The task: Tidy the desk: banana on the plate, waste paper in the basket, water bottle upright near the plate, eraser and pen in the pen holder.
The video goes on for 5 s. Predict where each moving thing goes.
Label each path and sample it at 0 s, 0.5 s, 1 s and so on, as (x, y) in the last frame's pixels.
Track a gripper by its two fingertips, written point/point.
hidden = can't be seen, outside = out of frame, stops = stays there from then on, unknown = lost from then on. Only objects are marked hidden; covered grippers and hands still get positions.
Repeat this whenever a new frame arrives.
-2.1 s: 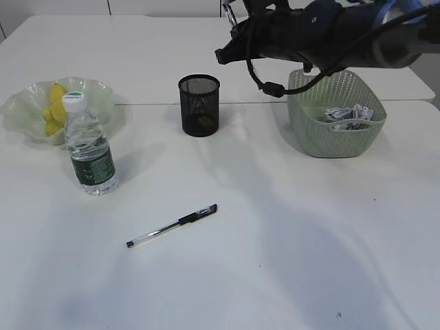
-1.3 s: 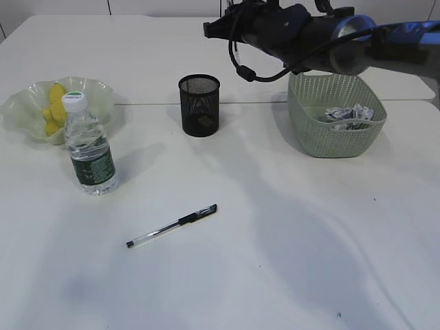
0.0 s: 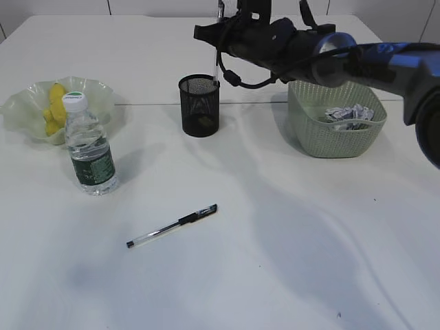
clear pen with black cap: (218, 43) (216, 42) (207, 54) (202, 54) (202, 53) (202, 56) (200, 59) (197, 58) (196, 58) (196, 86) (197, 96)
robot's right gripper: (222, 32)/(224, 32) (220, 30)/(223, 30) (214, 44)/(217, 44) (205, 41)/(208, 42) (205, 42)/(208, 42) (207, 43)/(209, 43) (203, 36)/(205, 37) (199, 44)/(202, 44) (196, 46)/(200, 46) stops

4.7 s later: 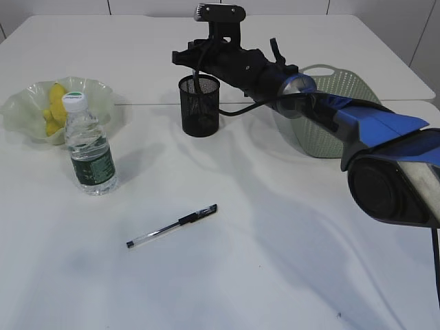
robot's left gripper: outside outside outside outside outside outside outside outside (9, 136)/(17, 171) (39, 266)/(43, 299) (73, 198)/(80, 223)
robot's right gripper: (195, 47)/(201, 47) (196, 42)/(202, 42) (213, 20)/(220, 20) (230, 36)/(236, 35) (238, 6)/(244, 6) outside outside outside outside (438, 161)/outside outside

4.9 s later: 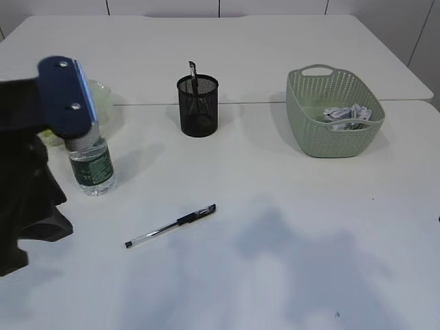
robot's left gripper: (60, 201)/(67, 227) (106, 189)/(114, 212) (146, 161)/(158, 180) (140, 155)/(156, 162) (134, 213)/(146, 224) (139, 228)/(148, 240) (143, 226)/(151, 238) (142, 234)/(149, 246) (142, 232)/(149, 244) (144, 230)/(151, 242) (146, 236)/(148, 238)
robot's right gripper: outside outside outside (435, 232)/(439, 221) (422, 240)/(426, 229) (414, 243)/(418, 232) stops

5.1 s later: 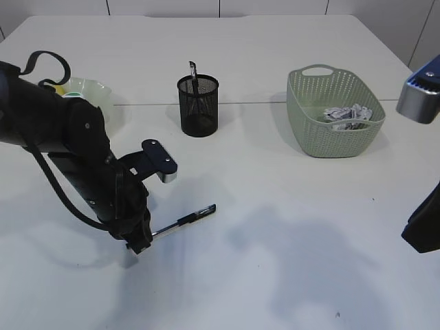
clear pen with black cap: (171, 226) (173, 223) (175, 220) (178, 209) (181, 173) (182, 123) (175, 63) (155, 21) hidden hidden hidden
robot's left gripper: (146, 236)/(147, 238) (147, 236)/(149, 238) (152, 236)/(154, 238) (154, 221)/(156, 223) (159, 183)/(161, 185) (156, 139)/(158, 141) (146, 85)/(148, 87) (132, 36)/(135, 38) outside outside outside
robot's right gripper: (413, 242)/(417, 232) (413, 242)/(417, 232) (409, 243)/(413, 232) (408, 243)/(412, 233) (388, 232)/(393, 223) (328, 143)/(338, 139) (281, 79)/(300, 88) outside outside outside outside

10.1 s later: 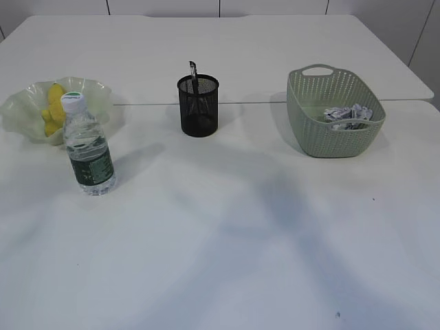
clear pen with black cap: hidden hidden (210, 0) (237, 0) (241, 1) (230, 10) (224, 29) (218, 36) (212, 27) (210, 44) (211, 59)
robot's right gripper: outside outside outside outside outside outside (214, 12)/(219, 9) (210, 16)/(214, 13) outside (207, 22)/(212, 21) (209, 41)/(214, 40)

